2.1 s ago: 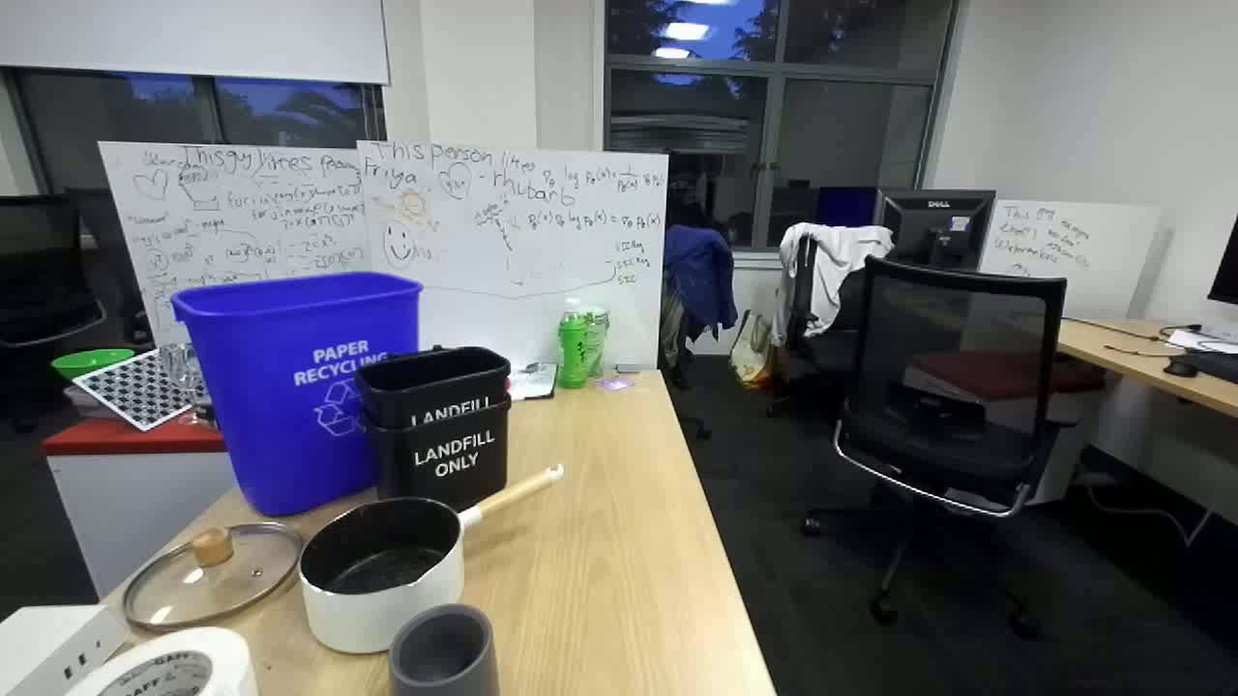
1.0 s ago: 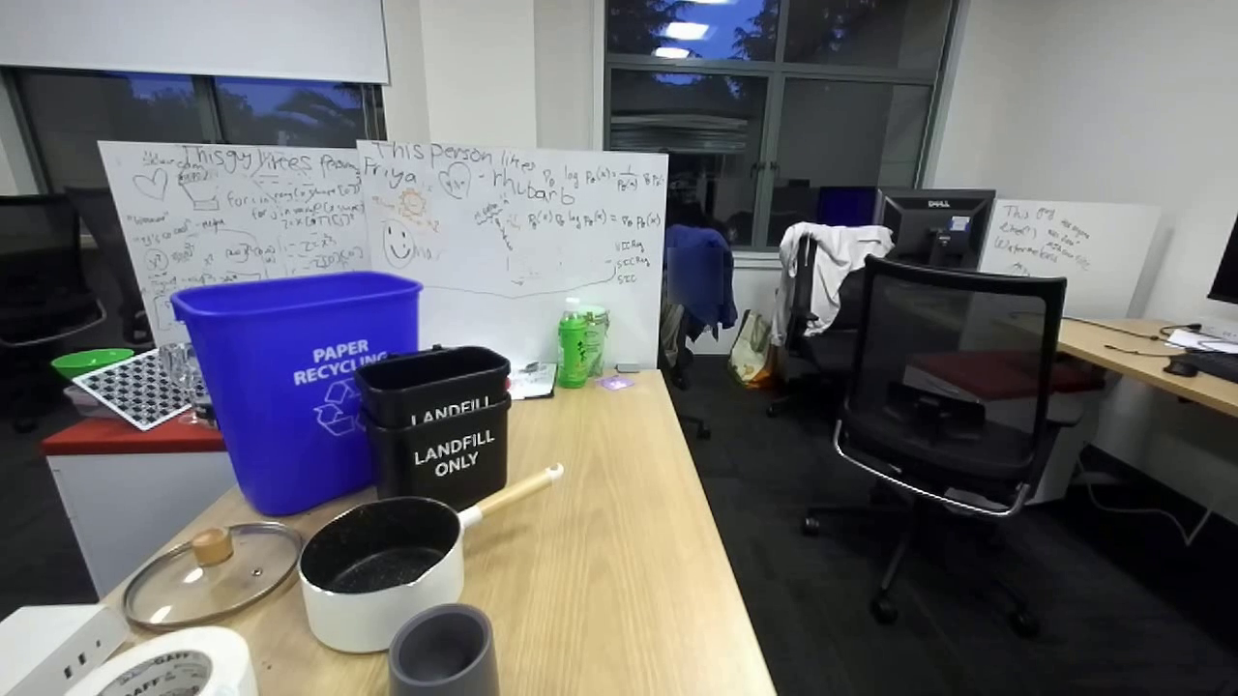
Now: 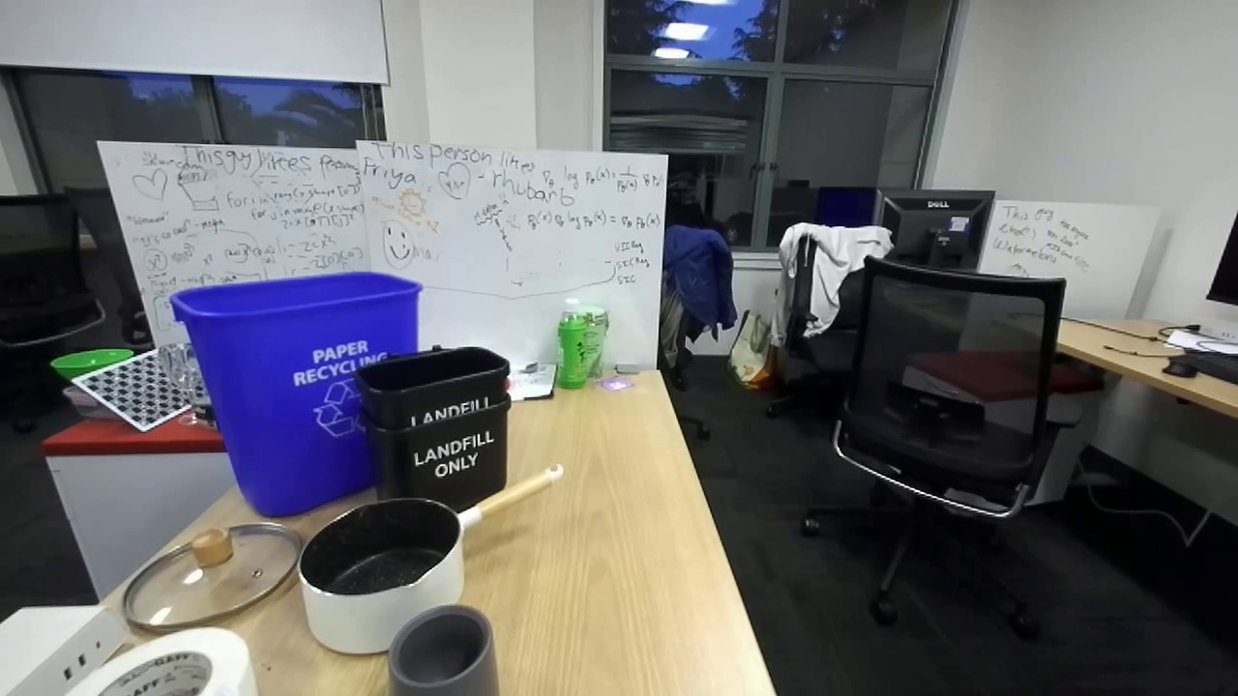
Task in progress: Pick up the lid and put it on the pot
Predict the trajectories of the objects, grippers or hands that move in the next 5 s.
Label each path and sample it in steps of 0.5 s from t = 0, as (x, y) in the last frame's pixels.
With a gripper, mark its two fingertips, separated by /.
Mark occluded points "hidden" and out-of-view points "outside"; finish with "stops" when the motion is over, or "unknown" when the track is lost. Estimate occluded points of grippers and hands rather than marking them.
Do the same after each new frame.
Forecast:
gripper: outside outside outside outside outside outside outside outside (24, 559)/outside (49, 529)/outside (123, 530)/outside

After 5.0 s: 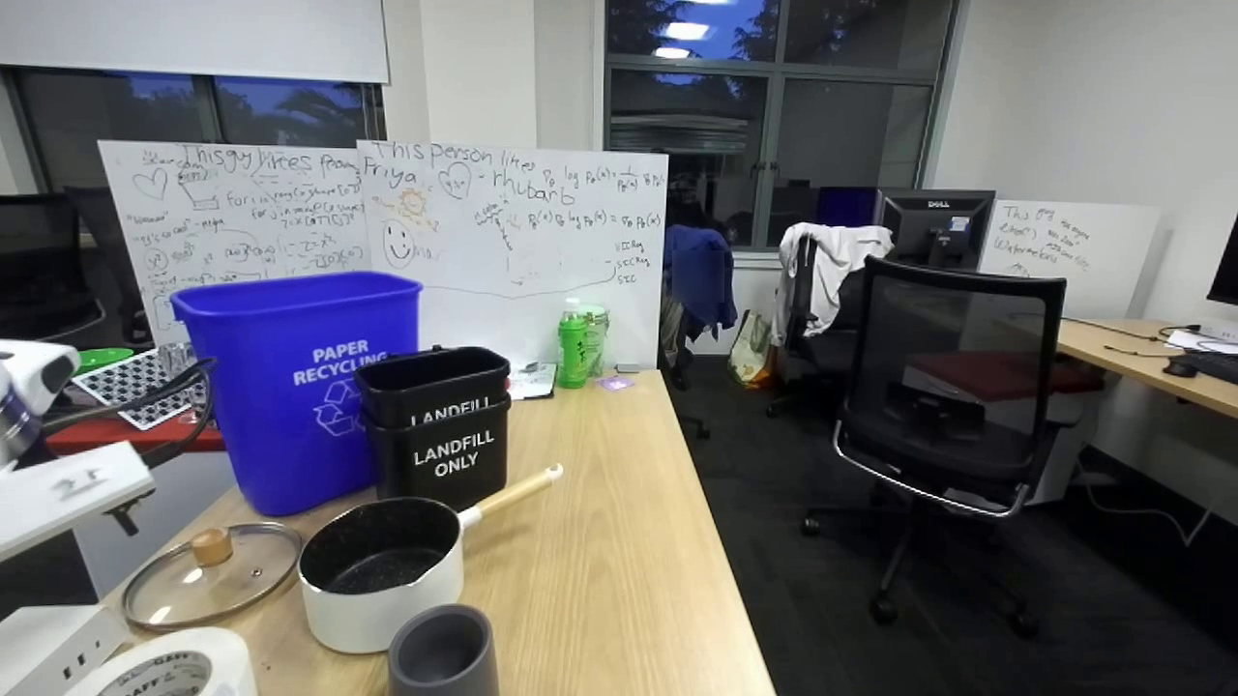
glass lid with wooden knob: (213, 572) (213, 572) (213, 572) (213, 572) (213, 572) (213, 572) (213, 572) (215, 570) (221, 566) (219, 557) (209, 526)
gripper: (123, 530)/outside (162, 533)/(49, 597) (161, 532)/(48, 597) (170, 528)/(62, 593) (200, 532)/(104, 595) (251, 514)/(172, 571) (262, 508)/(185, 562) (260, 510)/(184, 559) (248, 521)/(203, 549) (235, 523)/(200, 544) (222, 478)/(185, 496)

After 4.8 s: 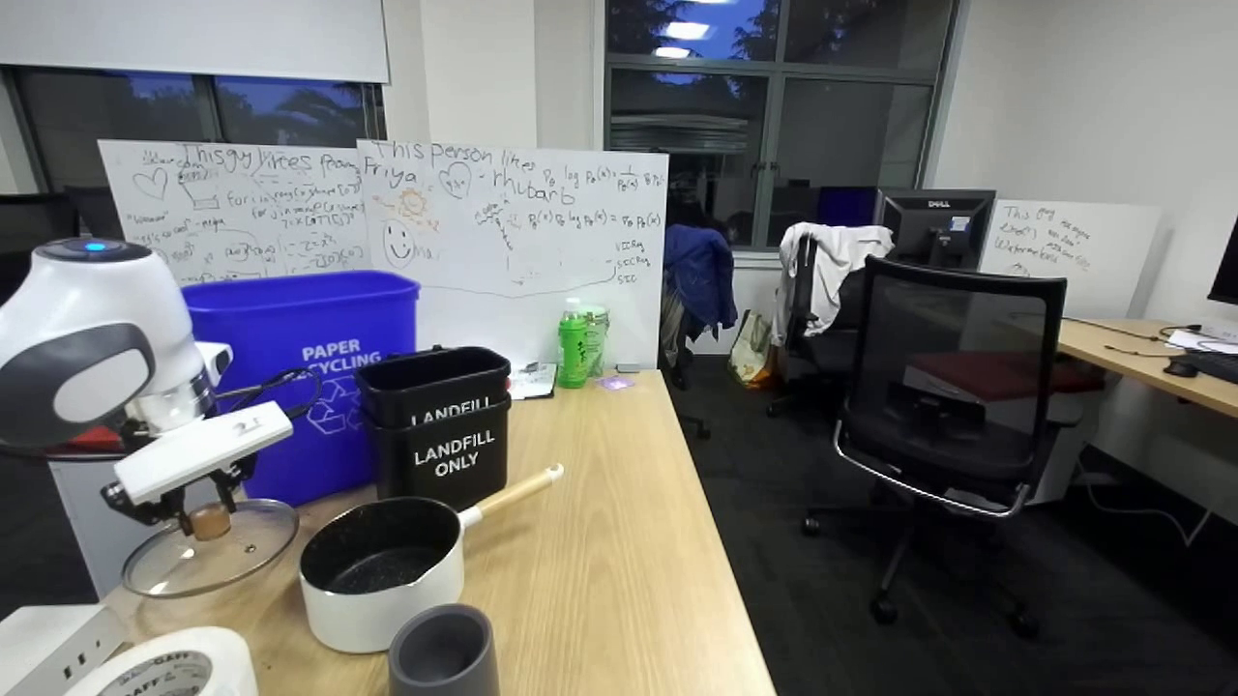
glass lid with wooden knob: (211, 547) (210, 496) (247, 487) (291, 469) (347, 451) (348, 449) (352, 454) (364, 462) (364, 480) (346, 516) (356, 539)
gripper: (227, 509)/(191, 529) (226, 459)/(190, 475) (266, 458)/(230, 474) (302, 431)/(266, 448) (365, 411)/(332, 432) (356, 410)/(322, 429) (355, 410)/(322, 430) (377, 421)/(343, 441) (383, 435)/(346, 452) (367, 471)/(328, 486) (377, 495)/(339, 511)

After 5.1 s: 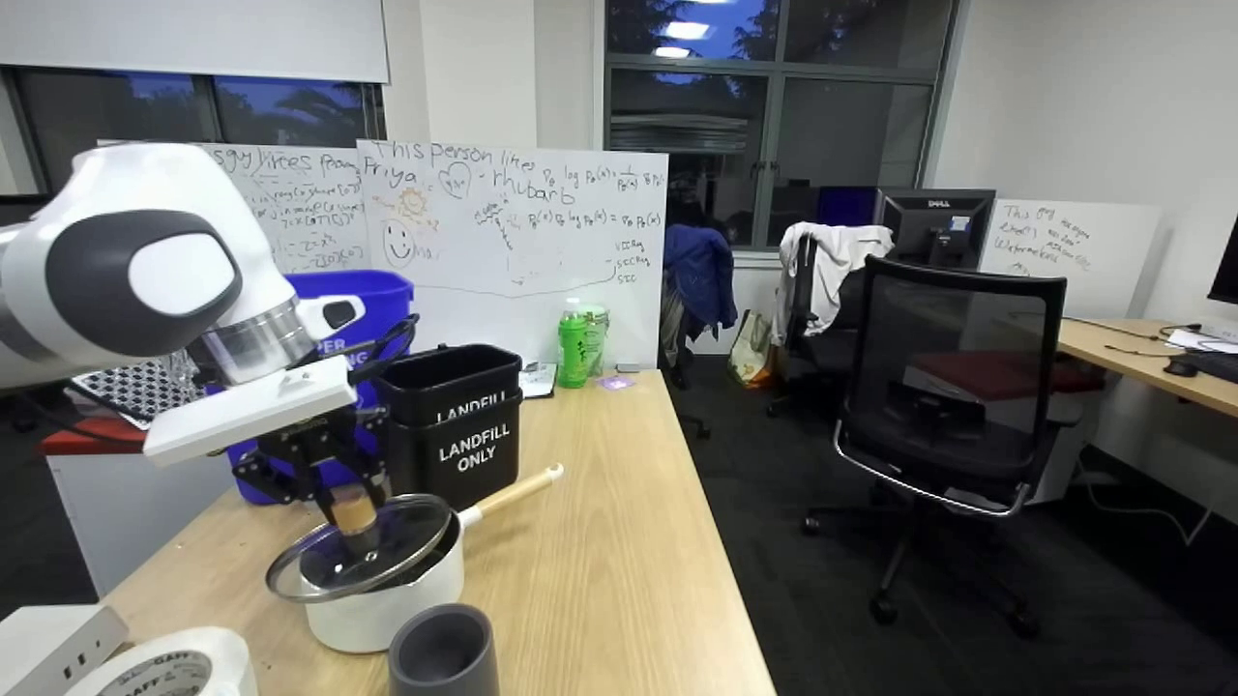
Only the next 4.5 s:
glass lid with wooden knob: (360, 545) (370, 529) (377, 524) (376, 537) (371, 547) stops
gripper: (379, 500)/(340, 516) (385, 489)/(349, 503) (389, 483)/(354, 497) (396, 494)/(360, 507) (395, 503)/(338, 520) (404, 494)/(323, 519) (389, 509)/(346, 523) (393, 511)/(348, 527) (397, 454)/(320, 494) (376, 423)/(295, 463)

